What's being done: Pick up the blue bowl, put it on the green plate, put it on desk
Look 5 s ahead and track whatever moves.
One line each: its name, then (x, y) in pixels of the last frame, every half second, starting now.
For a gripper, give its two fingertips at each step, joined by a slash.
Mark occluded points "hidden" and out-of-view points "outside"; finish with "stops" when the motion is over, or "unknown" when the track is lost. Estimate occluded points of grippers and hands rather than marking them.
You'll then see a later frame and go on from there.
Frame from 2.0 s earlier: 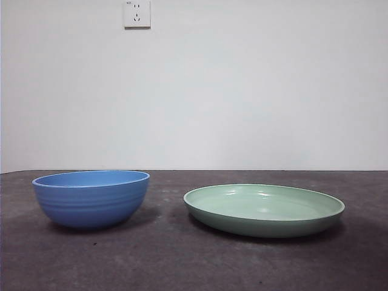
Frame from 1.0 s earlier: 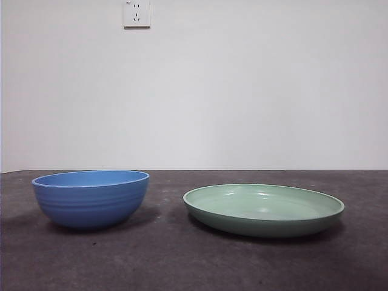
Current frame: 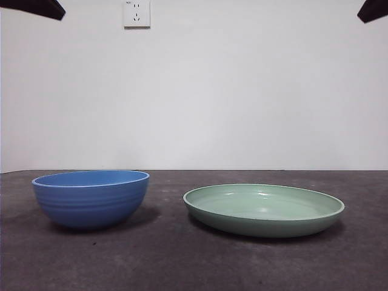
blue bowl: (91, 199) (91, 199) (91, 199) (91, 199) (91, 199) (91, 199) (85, 198) (130, 140) (229, 154) (265, 182) (264, 192)
left gripper: (61, 19)/(65, 13) (57, 38)/(70, 17) (44, 59)/(80, 2) (32, 79)/(79, 27) (13, 154)/(74, 118) (6, 209)/(73, 184) (29, 214)/(50, 206) (87, 141)/(94, 139) (185, 153)/(191, 152) (219, 179)/(226, 178) (202, 149)/(245, 136)
right gripper: (358, 16)/(364, 22) (352, 13)/(368, 31) (338, 0)/(380, 45) stops

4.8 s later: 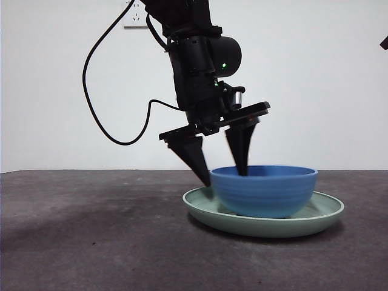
blue bowl: (264, 192) (266, 192) (266, 192) (266, 192) (266, 192) (266, 192) (266, 192) (266, 192) (271, 189) (272, 190) (202, 140)
green plate: (264, 210) (264, 210) (264, 210) (264, 210) (264, 210) (264, 210) (264, 210) (264, 210) (266, 208) (265, 211) (193, 159)
left gripper: (209, 186)/(244, 179) (192, 87)/(246, 65) outside outside (45, 27)/(78, 0) stops
right gripper: (339, 0)/(382, 47) (339, 0)/(382, 47) (340, 0)/(382, 47) (344, 2)/(386, 50) (324, 41)/(368, 88) (295, 116)/(346, 156) (324, 158)/(374, 190) (329, 185)/(365, 207) (327, 209)/(344, 217) (325, 212)/(334, 215) (254, 163)/(262, 166)

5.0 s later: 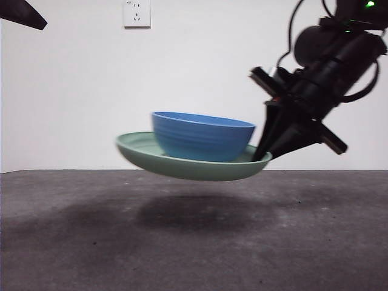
blue bowl: (203, 138) (188, 185) (185, 196) stops
green plate: (194, 157) (180, 206) (177, 217) stops
left gripper: (45, 27)/(78, 0) (45, 27)/(78, 0) (45, 27)/(78, 0) (45, 27)/(78, 0) (43, 29)/(76, 0) (46, 26)/(71, 0) (53, 17)/(65, 2) outside outside outside outside
right gripper: (255, 161)/(262, 164) (248, 202)/(255, 204) (249, 194)/(277, 205) (290, 96)/(343, 109) (318, 25)/(367, 63) (348, 0)/(377, 39) (377, 23)/(385, 38) (387, 38)/(387, 43) stops

